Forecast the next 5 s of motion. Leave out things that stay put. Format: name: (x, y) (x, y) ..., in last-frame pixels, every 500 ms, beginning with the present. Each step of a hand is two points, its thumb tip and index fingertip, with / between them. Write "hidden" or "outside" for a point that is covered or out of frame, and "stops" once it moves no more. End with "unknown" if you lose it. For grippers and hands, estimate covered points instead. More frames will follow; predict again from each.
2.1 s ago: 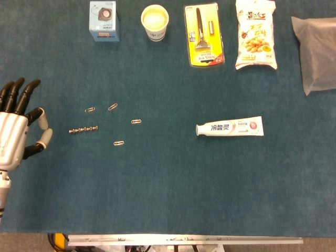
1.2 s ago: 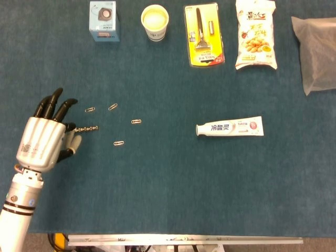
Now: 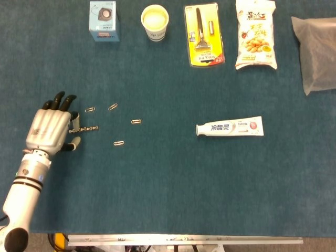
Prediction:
five-fingered robot hand: (79, 138)/(77, 130) (80, 136)/(77, 126) (78, 133)/(75, 121) (77, 130)/(73, 116) (83, 133)/(80, 120) (81, 132)/(79, 122) (78, 126)/(77, 122) (74, 127)/(74, 123) stops

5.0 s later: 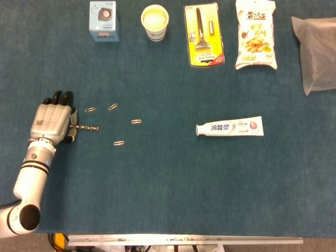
magnetic metal bead rod: (85, 128) (86, 127) (91, 127) (95, 127) (96, 137) (108, 145) (120, 149) (120, 143) (118, 138) (110, 127) (102, 115)
metal paper clip: (119, 143) (119, 143) (119, 143) (119, 143) (119, 143) (119, 143) (119, 143) (119, 143) (118, 139) (112, 128) (103, 118)
five-fingered robot hand: (74, 128)/(74, 124) (76, 129)/(75, 125) (80, 128)/(80, 124) (83, 127)/(83, 123) (94, 135)/(94, 132) (106, 145)/(107, 141) (117, 149)/(119, 144) (118, 143)/(120, 139) (116, 138)/(117, 134) (108, 126)/(109, 122) (99, 114)/(100, 110)

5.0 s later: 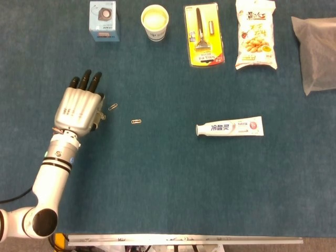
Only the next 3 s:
magnetic metal bead rod: (102, 115) (95, 107) (91, 108) (88, 109) (78, 121) (67, 128) (87, 141)
metal paper clip: (103, 118) (97, 109) (93, 109) (91, 110) (81, 122) (74, 130) (74, 134)
metal paper clip: hidden hidden (91, 110) (90, 110) (81, 122) (74, 130) (73, 134)
five-fingered robot hand: (99, 114)/(100, 110) (92, 105)/(93, 101) (88, 107)/(89, 102) (85, 109)/(86, 104) (75, 121)/(75, 117) (61, 129)/(62, 119) (57, 129)/(59, 93)

